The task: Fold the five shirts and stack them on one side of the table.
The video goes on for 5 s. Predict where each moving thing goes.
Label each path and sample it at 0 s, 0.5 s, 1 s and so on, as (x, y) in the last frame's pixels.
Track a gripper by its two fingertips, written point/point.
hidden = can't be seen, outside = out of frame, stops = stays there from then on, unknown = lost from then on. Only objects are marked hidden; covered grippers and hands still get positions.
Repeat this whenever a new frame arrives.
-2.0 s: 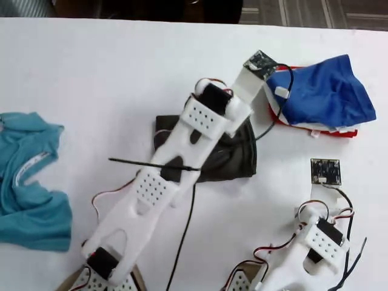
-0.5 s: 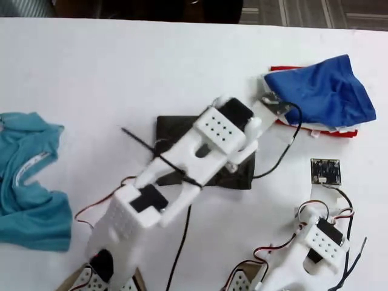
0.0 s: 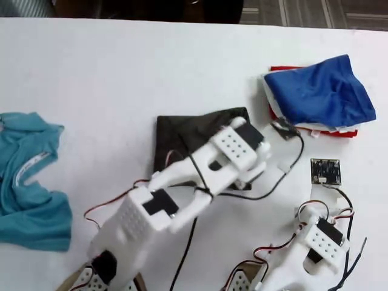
dark olive shirt: (206, 150) (206, 150) (204, 145) (204, 145) (204, 145) (204, 145) (204, 145) (204, 146) (208, 141) (235, 116) (262, 92)
left gripper: (221, 169)/(226, 172) (204, 126)/(209, 129) (167, 118)/(172, 120) (165, 103)/(170, 105) (141, 104)/(146, 107) (114, 111)/(120, 113) (110, 119)/(115, 120) (110, 120)/(115, 122) (108, 120)/(114, 122) (101, 119)/(107, 121) (94, 119)/(100, 120)
right gripper: (307, 210)/(313, 211) (307, 210)/(313, 211) (307, 210)/(313, 211) (309, 207)/(315, 207) (268, 170)/(280, 169) (239, 138)/(257, 135) (230, 125)/(252, 121) (234, 136)/(253, 133) (239, 134)/(248, 133) (260, 111)/(267, 109) (281, 87)/(287, 85)

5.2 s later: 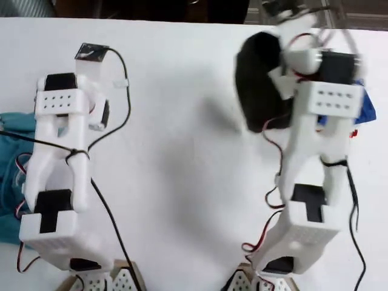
dark olive shirt: (273, 82) (309, 79) (319, 80) (323, 82) (326, 85) (326, 90) (322, 95) (326, 95) stops
blue shirt: (321, 95) (321, 96) (321, 96) (321, 97) (321, 97) (320, 99) (316, 107) stops
left gripper: (92, 119)/(97, 120) (92, 119)/(97, 120) (92, 119)/(97, 120) (92, 119)/(97, 120) (92, 119)/(97, 120) (87, 118)/(92, 119) (86, 117)/(92, 118) (86, 117)/(91, 119) (85, 118)/(91, 119) (85, 118)/(91, 119) (82, 113)/(88, 114)
right gripper: (289, 78)/(295, 75) (341, 75)/(347, 73) (352, 79)/(359, 77) (334, 78)/(342, 75) (310, 76)/(320, 72) (293, 99)/(299, 95) (295, 103)/(302, 99) (322, 94)/(329, 92) (347, 83)/(354, 83) (364, 82)/(370, 82) (371, 103)/(378, 103)

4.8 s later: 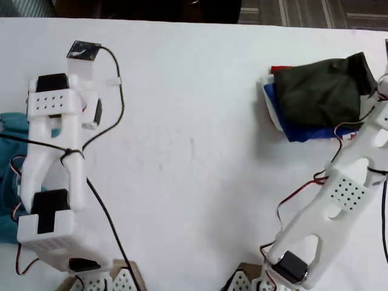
teal shirt: (25, 182) (25, 182) (25, 182) (25, 182) (25, 182) (25, 182) (25, 182) (25, 182) (25, 182) (66, 161) (108, 139)
left gripper: (85, 118)/(91, 119) (68, 111)/(76, 112) (23, 132)/(39, 135) (13, 163)/(40, 177) (11, 174)/(41, 189) outside outside outside outside outside (74, 68)/(84, 67)
right gripper: (370, 99)/(377, 99) (372, 108)/(378, 108) outside (333, 141)/(341, 140) (303, 174)/(310, 172) (293, 188)/(299, 186) (289, 195)/(296, 193) (287, 200)/(293, 198) (253, 188)/(263, 182) (264, 182)/(277, 177) (275, 175)/(291, 172)

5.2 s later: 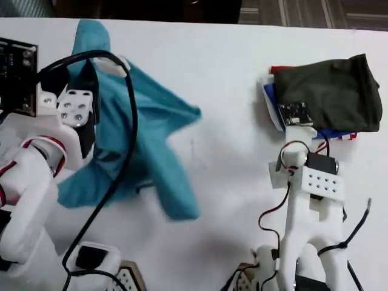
teal shirt: (124, 130) (116, 155) (107, 174) (102, 174) (98, 174) (94, 172) (91, 169) (127, 148) (155, 140) (164, 148) (171, 150)
left gripper: (74, 68)/(84, 67) (55, 120)/(63, 119) (38, 163)/(44, 161) (34, 164)/(40, 162) (26, 162)/(32, 158) (24, 161)/(30, 158) (24, 161)/(30, 158) (57, 140)/(64, 139) (91, 136)/(98, 136) (99, 145)/(110, 146) (93, 137)/(112, 137)
right gripper: (279, 173)/(296, 170) (224, 182)/(241, 172) (173, 196)/(188, 179) (139, 204)/(155, 186) (127, 204)/(144, 187) (129, 195)/(140, 184) (136, 180)/(141, 176) (189, 133)/(194, 129) (221, 114)/(227, 111) (239, 129)/(245, 126) (245, 143)/(258, 136)

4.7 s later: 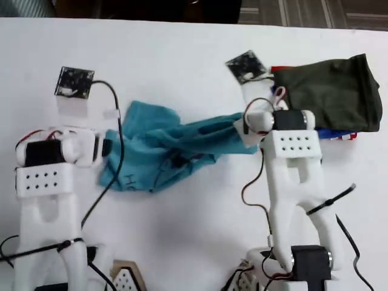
teal shirt: (167, 149) (173, 151) (173, 152) (174, 153) (177, 153) (178, 153) (180, 152) (181, 151) (177, 151) (168, 154) (165, 155)
left gripper: (94, 145)/(110, 147) (93, 131)/(113, 130) (101, 141)/(120, 144) (108, 158)/(124, 164) (114, 192)/(119, 199) (118, 197)/(122, 203) (112, 185)/(116, 190) (106, 173)/(110, 178) (99, 167)/(104, 172) (96, 186)/(101, 191) (91, 183)/(96, 188)
right gripper: (250, 133)/(256, 130) (242, 150)/(260, 140) (244, 158)/(262, 148) (249, 164)/(268, 154) (264, 159)/(282, 151) (266, 158)/(284, 151) (266, 158)/(284, 151) (266, 158)/(285, 152) (264, 158)/(283, 153) (251, 159)/(270, 154) (225, 159)/(244, 150)

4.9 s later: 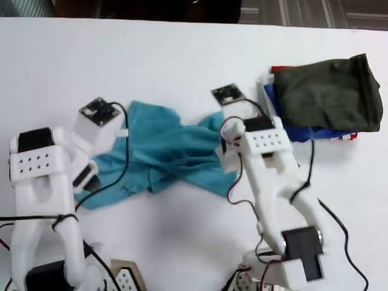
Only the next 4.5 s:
teal shirt: (165, 155) (165, 155) (165, 155) (165, 155) (165, 155) (165, 155) (166, 151) (182, 147) (184, 149) (186, 153)
left gripper: (91, 183)/(96, 188) (91, 183)/(96, 188) (91, 183)/(96, 188) (91, 183)/(96, 188) (91, 183)/(96, 188) (91, 183)/(96, 188) (91, 183)/(96, 188) (87, 170)/(100, 183) (110, 167)/(128, 181) (117, 186)/(132, 198)
right gripper: (226, 157)/(245, 149) (222, 164)/(240, 154) (222, 162)/(239, 152) (223, 160)/(237, 151) (225, 161)/(235, 154) (227, 161)/(232, 157) (245, 139)/(250, 135) (292, 125)/(298, 122) (294, 134)/(300, 131) (294, 137)/(300, 134)

